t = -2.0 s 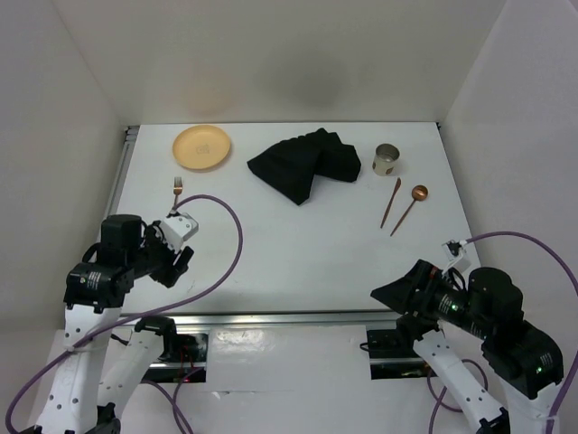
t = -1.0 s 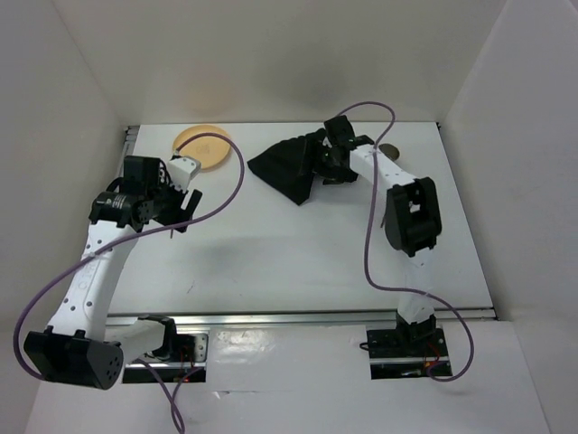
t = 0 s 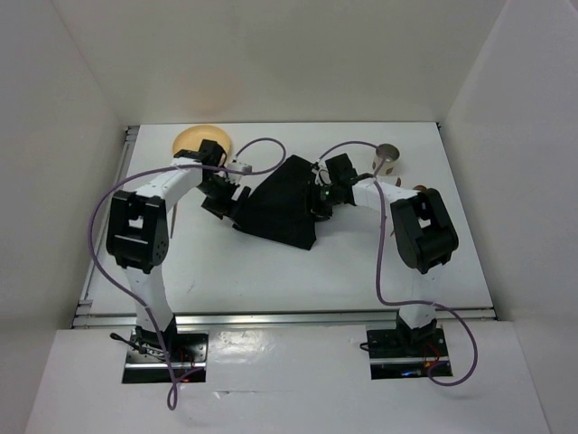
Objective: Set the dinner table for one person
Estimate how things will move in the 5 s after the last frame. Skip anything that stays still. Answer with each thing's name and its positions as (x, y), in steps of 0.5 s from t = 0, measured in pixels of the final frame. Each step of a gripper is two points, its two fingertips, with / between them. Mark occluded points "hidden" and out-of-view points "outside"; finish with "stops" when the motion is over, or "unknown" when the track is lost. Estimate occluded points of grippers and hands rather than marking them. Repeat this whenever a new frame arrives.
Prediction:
black cloth placemat: (280, 205) (281, 205) (285, 205) (283, 199) (283, 196) (284, 195) (301, 174) (296, 176) (285, 187) stops
robot's left gripper: (224, 218)/(241, 225) (231, 223)/(248, 227) (244, 224)/(244, 224) (249, 174)/(249, 174) (250, 172)/(250, 172) (247, 180)/(247, 180) (238, 170)/(238, 170) (233, 193)/(233, 193) (225, 204)/(225, 204) stops
robot's right gripper: (292, 219)/(302, 222) (298, 217)/(317, 220) (318, 207)/(342, 213) (316, 218)/(338, 224) (323, 205)/(338, 221) (322, 206)/(322, 206) (336, 150)/(336, 150) (294, 118)/(316, 125) (324, 182)/(349, 191) (338, 198)/(359, 212) (346, 199)/(346, 199)

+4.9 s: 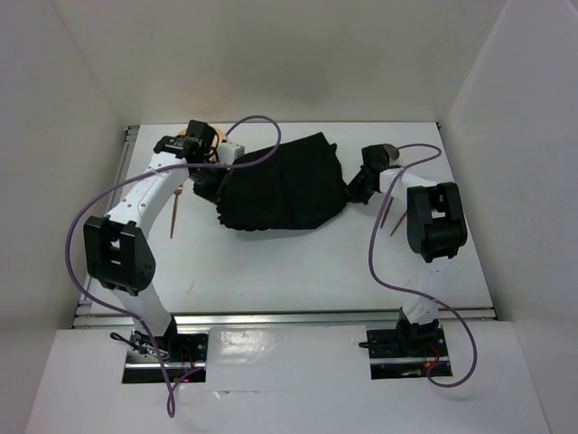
black cloth placemat: (284, 185) (284, 175) (293, 219) (289, 235) (282, 219) (284, 203) (284, 202) (285, 203) (287, 199) (292, 180) (291, 183)
robot's left gripper: (222, 205)/(222, 205) (195, 164)/(195, 164) (175, 179)/(175, 179) (183, 194)/(183, 194) (205, 154)/(214, 156) (192, 174)/(210, 177) (206, 231)/(227, 237) (215, 241)/(229, 246) (225, 248)/(225, 248) (230, 132)/(230, 132) (227, 222)/(227, 222)
robot's right gripper: (345, 199)/(345, 199) (372, 137)/(372, 137) (401, 163)/(401, 163) (392, 197)/(392, 197) (346, 150)/(362, 161) (328, 166)/(350, 174) (335, 230)/(359, 239) (335, 233)/(352, 241) (342, 240)/(342, 240) (334, 129)/(334, 129) (344, 207)/(344, 207)

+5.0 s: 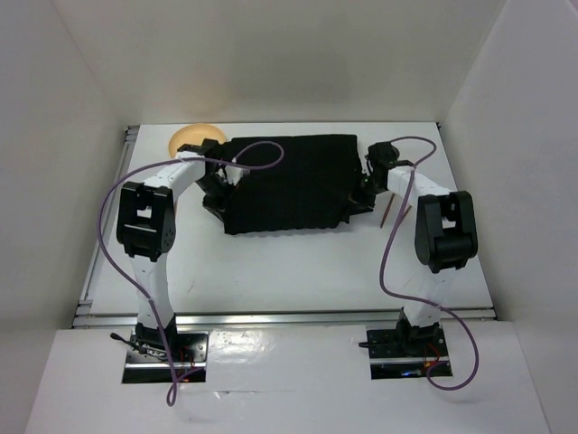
black cloth placemat: (291, 184) (293, 184) (294, 185) (295, 186) (291, 216) stops
robot's left gripper: (227, 222)/(227, 222) (223, 224)/(237, 228) (220, 217)/(239, 222) (233, 221)/(233, 221) (217, 239)/(217, 239) (208, 240)/(215, 243) (217, 246)/(223, 249) (213, 245)/(222, 250) (222, 216)/(231, 221) (221, 217)/(230, 222) (236, 187)/(245, 192)
robot's right gripper: (344, 207)/(344, 207) (346, 200)/(348, 201) (347, 196)/(371, 204) (358, 196)/(361, 197) (349, 233)/(370, 240) (347, 267)/(368, 278) (361, 262)/(361, 262) (362, 248)/(388, 260) (344, 229)/(344, 229) (343, 228)/(343, 228) (335, 183)/(335, 183)

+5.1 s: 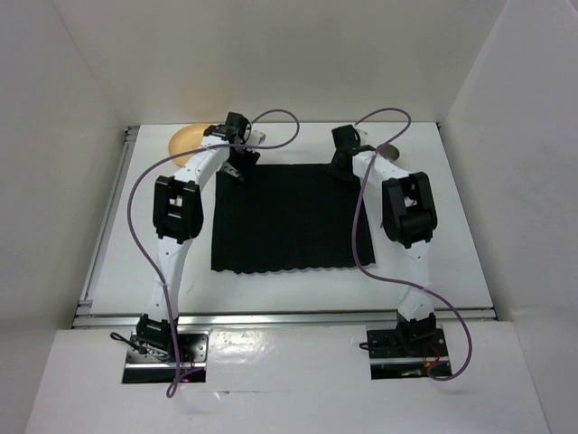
robot's left gripper: (236, 180)/(246, 185) (235, 179)/(247, 184) (228, 211)/(240, 218) (221, 234)/(232, 242) (221, 235)/(232, 242) (222, 235)/(233, 242) (217, 196)/(234, 206) (166, 142)/(185, 136) (165, 153)/(184, 146) (166, 161)/(183, 153) (181, 159)/(181, 159)
robot's right gripper: (336, 176)/(336, 176) (343, 182)/(343, 182) (348, 225)/(348, 225) (346, 249)/(346, 249) (347, 249)/(347, 249) (347, 243)/(347, 243) (341, 232)/(358, 241) (334, 204)/(357, 213) (319, 197)/(341, 204) (324, 196)/(346, 205) (331, 191)/(354, 200)

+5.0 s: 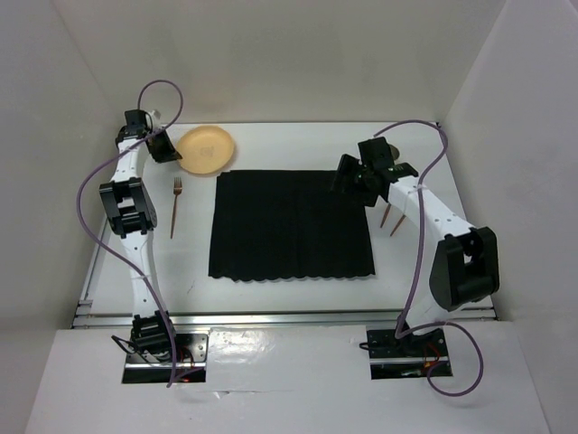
tan round plate: (205, 149) (222, 155) (250, 170) (286, 234) (294, 226) stops
copper spoon: (409, 209) (409, 209) (409, 209) hidden hidden hidden (410, 210) (412, 210) (408, 200) (346, 217) (338, 226)
robot's left gripper: (181, 159)/(181, 159) (191, 158)/(191, 158) (247, 166)/(247, 166) (269, 215)/(269, 215) (276, 207)/(276, 207) (269, 200)/(277, 205) (242, 160)/(252, 165) (180, 187)/(191, 189) (170, 194)/(182, 195) (165, 195)/(177, 196) (162, 197)/(174, 198)
robot's right gripper: (331, 191)/(354, 200) (338, 191)/(362, 201) (354, 211)/(378, 225) (361, 210)/(384, 226) (366, 214)/(389, 231) (389, 228)/(413, 244) (399, 211)/(421, 224) (412, 217)/(412, 217) (414, 208)/(414, 208) (345, 230)/(345, 230) (338, 232)/(338, 232)

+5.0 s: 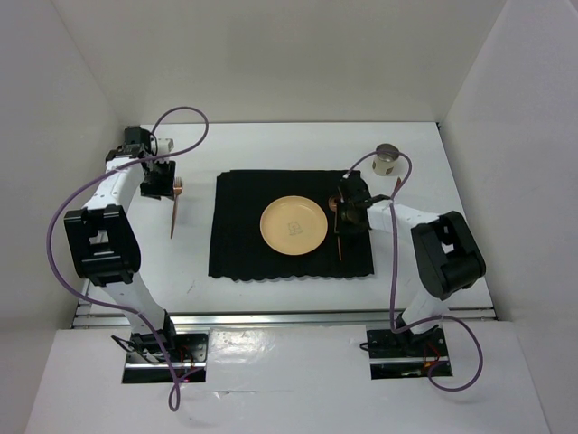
copper fork: (175, 206) (175, 206) (175, 206) (175, 206) (175, 206) (175, 206) (175, 206) (176, 207) (177, 208) (208, 215) (236, 231)
copper knife: (391, 203) (391, 203) (391, 202) (386, 202) (372, 209) (356, 231) stops
robot's left gripper: (162, 197)/(173, 198) (162, 197)/(174, 198) (160, 203)/(171, 204) (158, 203)/(169, 205) (158, 203)/(169, 205) (158, 204)/(169, 205) (158, 204)/(170, 206) (168, 212)/(179, 214) (176, 210)/(176, 210) (220, 211)/(220, 211) (242, 230)/(242, 230)
robot's right gripper: (338, 232)/(338, 232) (345, 210)/(364, 215) (378, 205)/(396, 214) (391, 212)/(391, 212) (362, 215)/(362, 215) (356, 235)/(356, 235) (346, 233)/(366, 233) (349, 205)/(372, 207) (355, 201)/(378, 204) (355, 204)/(378, 207) (358, 212)/(381, 215)

